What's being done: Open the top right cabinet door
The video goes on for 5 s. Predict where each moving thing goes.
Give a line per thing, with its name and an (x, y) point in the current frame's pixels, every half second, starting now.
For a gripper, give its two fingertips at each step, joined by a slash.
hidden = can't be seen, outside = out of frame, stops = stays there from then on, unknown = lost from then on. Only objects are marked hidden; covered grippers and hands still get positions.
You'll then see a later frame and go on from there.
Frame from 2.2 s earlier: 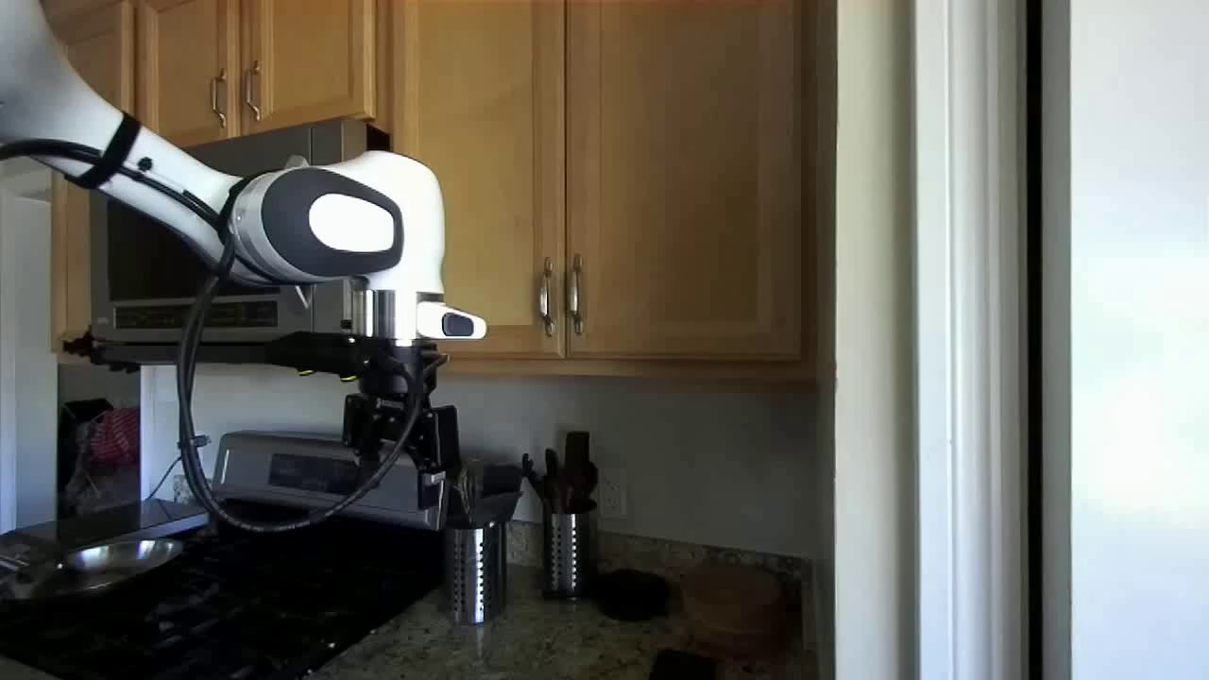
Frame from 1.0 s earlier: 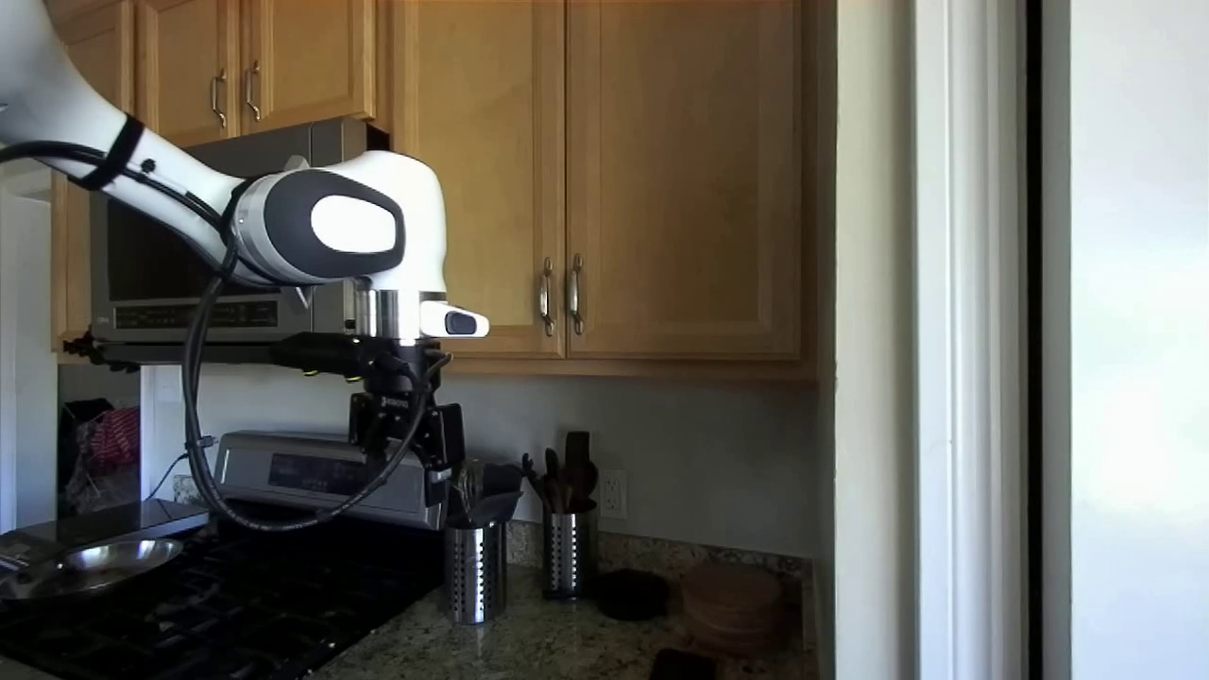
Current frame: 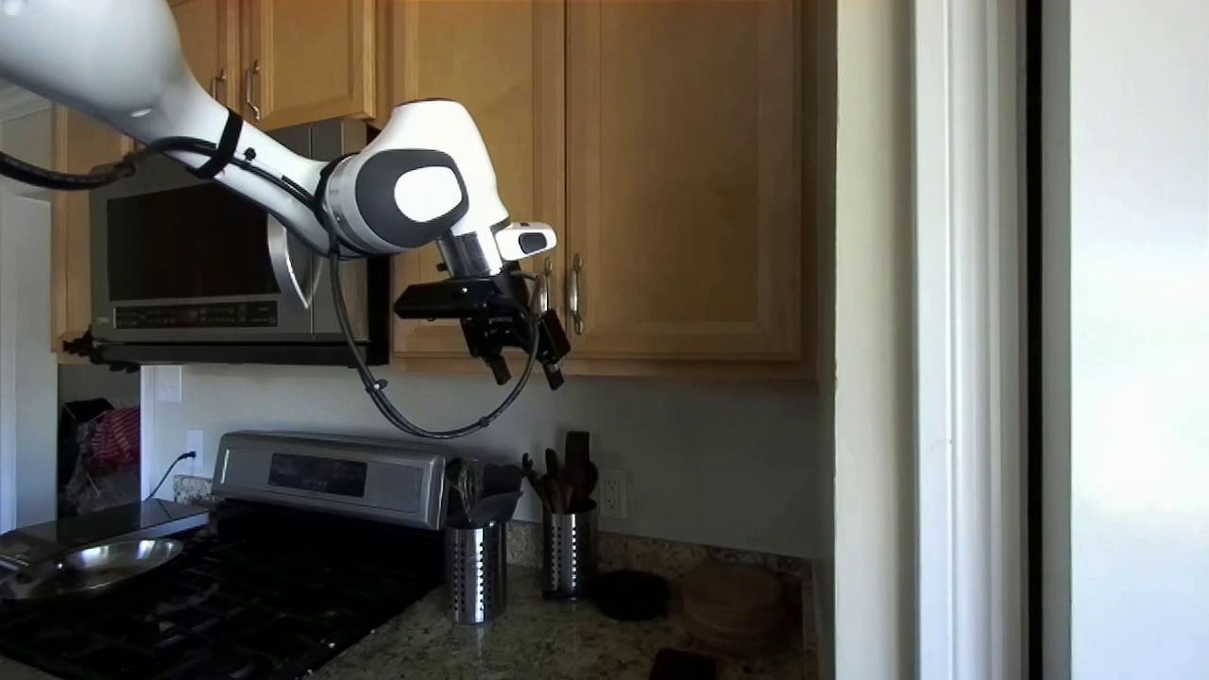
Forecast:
gripper: (556, 387)/(507, 383) (558, 386)/(509, 383) (583, 333)/(537, 332) (594, 298)/(556, 298) (587, 294)/(570, 293) (583, 294)/(572, 293) (583, 293)/(573, 293) (579, 292)/(568, 292) (574, 289)/(563, 288) (575, 280)/(564, 279) (631, 250)/(612, 252)

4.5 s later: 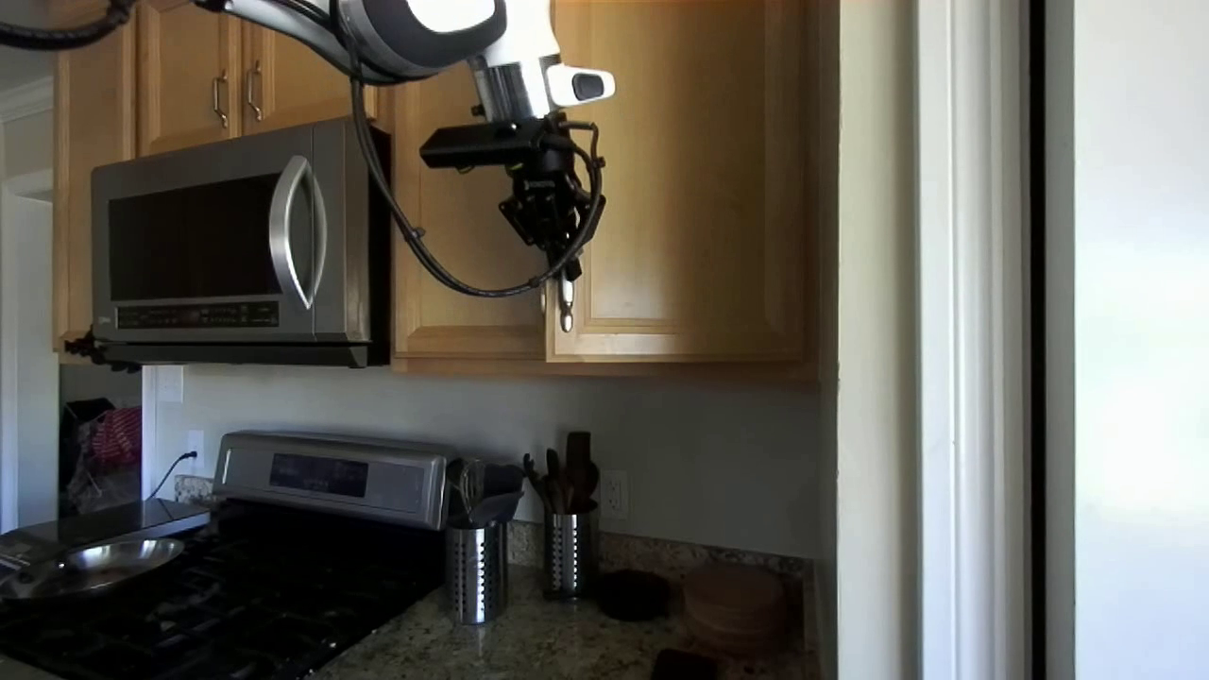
wooden cabinet door with metal handle: (676, 178) (680, 178) (683, 178) (686, 178) (686, 178) (686, 178) (686, 178) (686, 178) (696, 178) (712, 178) (737, 178)
gripper: (577, 279)/(565, 278) (635, 247)/(613, 250) (620, 270)/(568, 282) (579, 297)/(516, 311) (512, 284)/(451, 294) (480, 252)/(425, 262) (547, 257)/(499, 280) (589, 293)/(565, 306) (615, 291)/(615, 292) (670, 293)/(670, 294) (684, 307)/(684, 307)

